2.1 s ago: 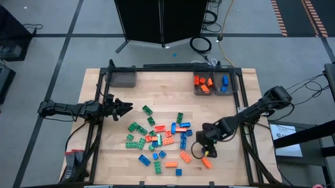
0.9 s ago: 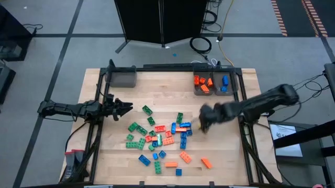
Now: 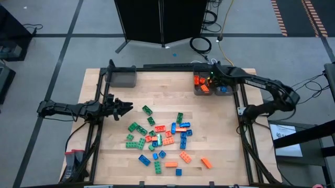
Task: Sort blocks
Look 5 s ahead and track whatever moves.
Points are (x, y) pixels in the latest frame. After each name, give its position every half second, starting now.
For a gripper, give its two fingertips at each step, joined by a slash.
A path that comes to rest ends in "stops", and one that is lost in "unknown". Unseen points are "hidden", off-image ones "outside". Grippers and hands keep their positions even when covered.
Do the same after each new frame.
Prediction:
orange brick: (207, 163) (207, 163) (207, 163) (207, 163) hidden hidden hidden (199, 87) hidden hidden (199, 87)
robot's left gripper: (132, 105)/(133, 108) (133, 105)/(133, 109) (133, 105)/(133, 108) (133, 105)/(133, 108) (133, 105)/(133, 108) (133, 105)/(133, 109) (133, 105)/(133, 109) (133, 105)/(133, 109) (134, 114)/(134, 118) (135, 107)/(136, 112) (135, 107)/(136, 112)
robot's right gripper: (218, 82)/(225, 80) (206, 86)/(214, 83) (200, 128)/(205, 123) (200, 159)/(205, 155) (207, 163)/(211, 160) (205, 130)/(207, 129) (205, 86)/(207, 85) (200, 83)/(205, 82) (199, 75)/(204, 72) (183, 106)/(184, 100) (182, 113)/(178, 107)

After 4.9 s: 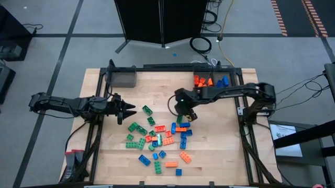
green brick: (180, 118) hidden hidden hidden hidden (131, 79) (129, 76) (131, 72) (131, 79) (130, 81) (129, 83)
robot's left gripper: (135, 107)/(136, 112) (135, 108)/(136, 113) (134, 108)/(136, 113) (134, 108)/(135, 113) (134, 107)/(136, 112) (134, 107)/(135, 112) (129, 96)/(133, 100) (125, 84)/(129, 87) (128, 83)/(131, 88) (133, 83)/(134, 88) (135, 84)/(136, 86)
robot's right gripper: (180, 112)/(177, 106) (183, 118)/(178, 115) (183, 121)/(177, 118) (180, 114)/(179, 113) (148, 82)/(148, 80) (125, 76)/(126, 74) (126, 77)/(127, 75) (128, 70)/(128, 68) (127, 78)/(127, 76) (126, 84)/(126, 81) (126, 83)/(126, 81)

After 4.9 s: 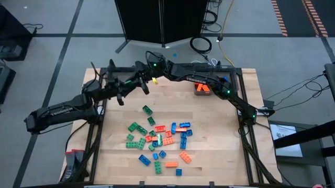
green brick: (147, 110) (147, 110) (147, 110) (147, 110) (147, 110) hidden hidden hidden hidden (136, 67) (136, 66)
robot's left gripper: (135, 84)/(136, 86) (133, 81)/(134, 83) (119, 73)/(121, 73) (118, 75)/(123, 76) (127, 74)/(133, 76) (127, 69)/(133, 73) (122, 72)/(127, 76) (121, 73)/(127, 77) (124, 73)/(129, 78) (128, 66)/(129, 74) (126, 61)/(127, 69)
robot's right gripper: (126, 84)/(126, 81) (128, 75)/(127, 67) (134, 61)/(135, 54) (142, 63)/(142, 55) (159, 82)/(158, 74) (144, 105)/(147, 97) (143, 110)/(147, 103) (147, 112)/(150, 108) (139, 96)/(141, 93) (135, 69)/(137, 66) (134, 65)/(137, 60)

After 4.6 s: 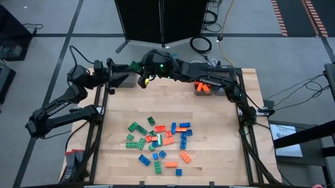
green brick: (136, 67) (135, 66) (135, 64) (134, 63) (133, 65) (134, 65) (133, 63) (129, 64) (127, 70) hidden hidden
robot's left gripper: (128, 66)/(128, 75) (125, 59)/(127, 67) (130, 59)/(131, 66) (132, 60)/(133, 65) (135, 60)/(136, 64) (134, 60)/(135, 61) (134, 59)/(135, 61) (123, 61)/(126, 62) (125, 69)/(128, 70) (124, 72)/(131, 75) (126, 63)/(131, 67)
robot's right gripper: (133, 69)/(135, 65) (135, 63)/(138, 58) (133, 65)/(136, 61) (133, 65)/(135, 61) (133, 68)/(135, 63) (134, 66)/(137, 62) (138, 67)/(145, 55) (150, 71)/(156, 60) (154, 77)/(159, 66) (158, 102)/(159, 90) (148, 117)/(152, 107)

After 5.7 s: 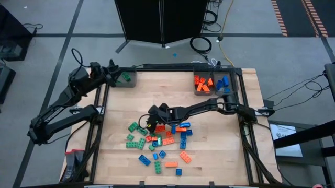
short green brick: hidden hidden (135, 85) (135, 78) (135, 66) (135, 60) (136, 59) (137, 62) (136, 67) stops
robot's left gripper: (118, 66)/(123, 69) (118, 66)/(123, 70) (121, 65)/(124, 69) (118, 60)/(118, 65) (125, 57)/(124, 61) (131, 59)/(130, 63) (132, 60)/(131, 63) (132, 61)/(132, 64) (133, 63)/(134, 66) (134, 65)/(134, 68) (134, 66)/(134, 68)
robot's right gripper: (146, 122)/(153, 114) (152, 121)/(155, 117) (138, 106)/(139, 102) (131, 71)/(134, 67) (130, 64)/(134, 60) (133, 60)/(136, 56) (134, 59)/(137, 55) (136, 62)/(139, 58) (134, 67)/(137, 63) stops

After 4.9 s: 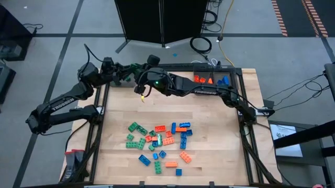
short green brick: (135, 68) (135, 68) (133, 65) (126, 69) (125, 72) (125, 74) stops
green brick: (142, 130) (142, 130) (142, 130) (142, 130) hidden hidden hidden hidden hidden hidden (133, 93)
robot's left gripper: (134, 66)/(134, 68) (134, 66)/(134, 67) (132, 63)/(133, 63) (124, 68)/(126, 68) (127, 75)/(130, 76) (125, 72)/(132, 75) (117, 64)/(124, 67) (116, 64)/(123, 68) (117, 66)/(124, 70) (119, 65)/(125, 67) (118, 52)/(119, 55)
robot's right gripper: (133, 69)/(135, 65) (134, 71)/(137, 65) (142, 74)/(146, 64) (148, 76)/(151, 66) (150, 83)/(153, 72) (147, 111)/(147, 101) (134, 128)/(136, 118) (135, 132)/(138, 123) (138, 135)/(141, 129) (136, 119)/(138, 115) (131, 77)/(134, 73)

